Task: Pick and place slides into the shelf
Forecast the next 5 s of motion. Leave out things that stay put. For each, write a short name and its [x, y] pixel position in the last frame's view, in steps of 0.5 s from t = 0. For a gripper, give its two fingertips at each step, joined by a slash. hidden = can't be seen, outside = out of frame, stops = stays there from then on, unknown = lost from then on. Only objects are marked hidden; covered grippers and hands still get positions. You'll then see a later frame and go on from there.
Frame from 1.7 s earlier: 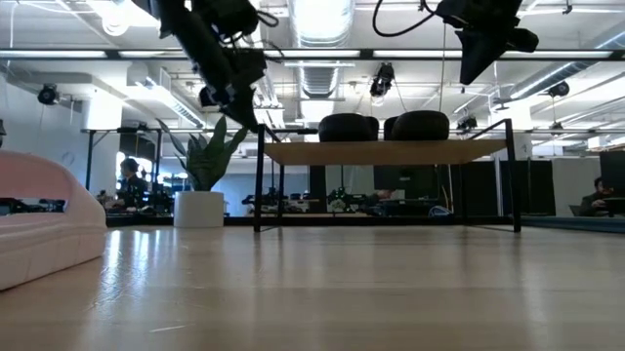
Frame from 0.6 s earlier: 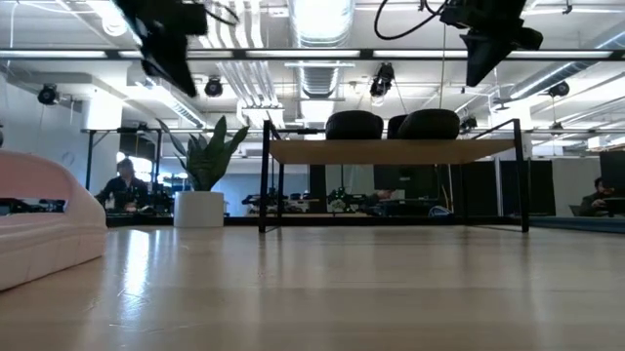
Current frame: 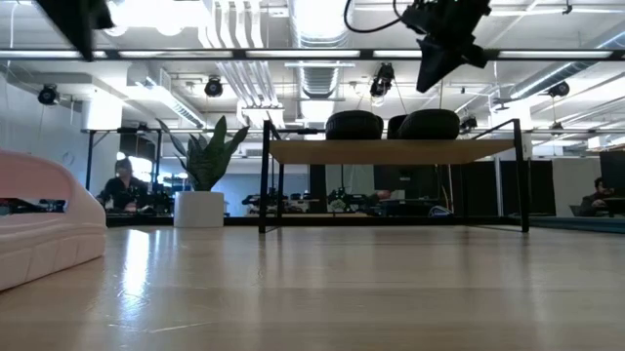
pink slide sandal: hidden hidden hidden hidden hidden hidden hidden hidden hidden [184, 67] [266, 125]
robot's left gripper: [90, 55]/[90, 55] outside outside outside outside outside outside outside [55, 47]/[55, 47] [295, 63]/[295, 63] [359, 161]/[359, 161]
robot's right gripper: [419, 92]/[419, 92] [412, 112]/[412, 112] [409, 85]/[409, 85] [433, 17]/[437, 23] [436, 2]/[443, 16] [436, 2]/[444, 18] [436, 3]/[444, 18] [436, 4]/[443, 18] outside/[450, 8] outside outside

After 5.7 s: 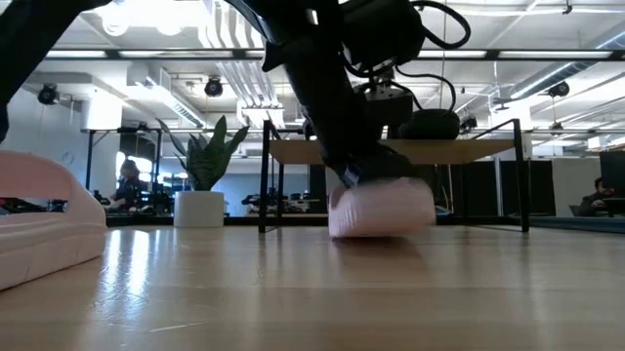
pink slide sandal: [47, 218] [47, 218] [47, 218] [47, 218] [47, 218] [47, 218] [115, 234] [199, 244] stops
robot's left gripper: [369, 191]/[376, 198] [367, 135]/[380, 140] [224, 10]/outside outside outside outside [83, 198]/[84, 198] [192, 178]/[192, 178] [128, 114]/[128, 114] [187, 166]/[188, 166] [244, 172]/[244, 172]
robot's right gripper: outside outside outside outside outside outside/[482, 13] outside/[477, 15] outside [473, 12]/[486, 68] [394, 61]/[414, 127] [336, 88]/[359, 158]

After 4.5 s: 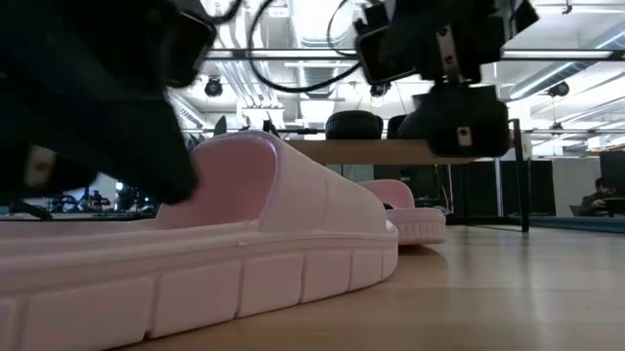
pink slide sandal: [199, 244] [199, 244] [197, 242] [190, 239] [184, 215] [202, 187] [254, 187] [485, 183] [520, 205] [529, 216] [529, 216]
robot's left gripper: [187, 166]/[188, 166] [244, 172]/[244, 172] [238, 164]/[238, 163] [256, 180]/[256, 179] [264, 157]/[265, 156] [213, 150]/[213, 149] [47, 56]/[47, 55] [61, 165]/[61, 165] [80, 157]/[80, 157] [84, 155]/[84, 155] [103, 169]/[103, 169]
robot's right gripper: [394, 61]/[414, 127] [336, 88]/[359, 158] [326, 120]/[351, 185] [311, 132]/[337, 196] [322, 157]/[326, 169] [313, 136]/[313, 136] [380, 62]/[380, 62] [551, 79]/[551, 79] [475, 164]/[475, 164] [475, 135]/[476, 139] [588, 93]/[588, 93]

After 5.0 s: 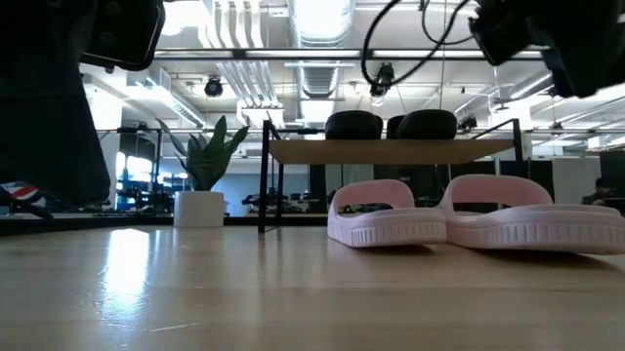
pink slide sandal: [529, 216] [529, 216] [523, 216] [517, 215] [512, 215] [505, 214] [481, 213] [469, 213] [466, 213] stops
robot's left gripper: [103, 169]/[103, 169] [106, 168]/[106, 168] [105, 172]/[105, 171] [110, 170]/[110, 170] [113, 169]/[114, 168] [114, 167]/[114, 167] [100, 170]/[101, 170] [93, 172]/[93, 171] [95, 178]/[95, 177] [104, 179]/[104, 178] [197, 209]/[197, 209]
robot's right gripper: [588, 93]/[588, 93] [604, 170]/[604, 170] [551, 214]/[551, 214] [494, 206]/[494, 206] [526, 197]/[526, 197] outside [566, 235]/[566, 235] [495, 223]/[495, 223] [479, 187]/[479, 187] [401, 211]/[401, 211] [381, 133]/[381, 133]

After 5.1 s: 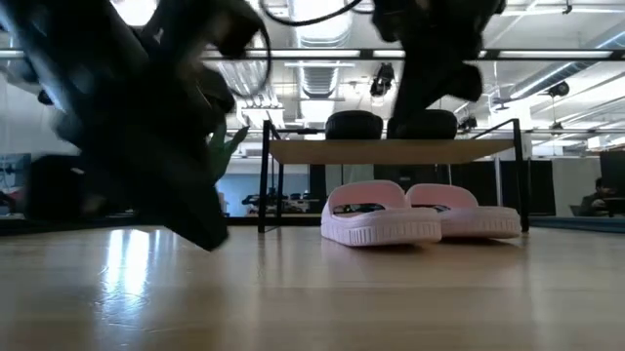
pink slide sandal: [380, 215] [380, 215] [381, 215] [384, 215] [391, 215] [393, 215] [393, 215] [382, 215] [366, 213] stops
robot's left gripper: [225, 225]/[225, 225] [315, 203]/[316, 203] [321, 201]/[321, 201] [336, 189]/[336, 189] [345, 193]/[345, 193] [390, 117]/[390, 117] [479, 175]/[479, 175] [411, 222]/[411, 222] [362, 216]/[363, 216] [337, 119]/[337, 119] [299, 130]/[299, 130]
robot's right gripper: [397, 121]/[397, 121] [483, 126]/[483, 126] [489, 130]/[489, 130] [486, 130]/[486, 130] [496, 130]/[496, 130] [517, 144]/[517, 144] [519, 151]/[519, 151] [512, 149]/[512, 149] [526, 151]/[526, 151] [543, 170]/[543, 170] [527, 210]/[527, 210]

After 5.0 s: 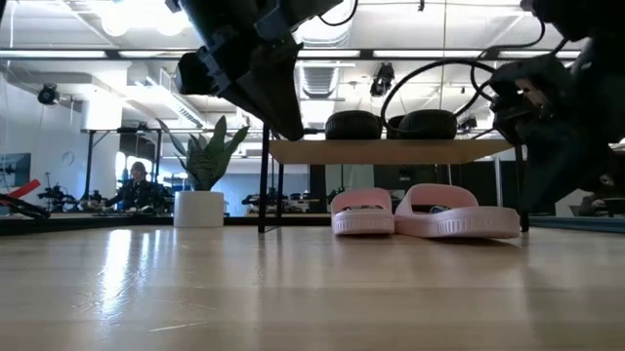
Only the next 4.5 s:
pink slide sandal: [457, 213] [454, 212] [432, 212] [423, 212] stops
robot's left gripper: [299, 130]/[299, 130] [295, 136]/[295, 136] [292, 141]/[292, 141] [294, 140]/[294, 140] [329, 169]/[329, 169] [369, 200]/[369, 200] [384, 211]/[384, 211] [370, 206]/[370, 206] [442, 7]/[442, 6] [381, 13]/[381, 13]
robot's right gripper: [527, 210]/[527, 210] [519, 247]/[519, 247] [458, 226]/[458, 226] [446, 232]/[446, 232] [457, 135]/[457, 135] [500, 114]/[500, 114] [505, 127]/[505, 127] [503, 127]/[503, 127] [477, 106]/[477, 106] [483, 94]/[483, 94]

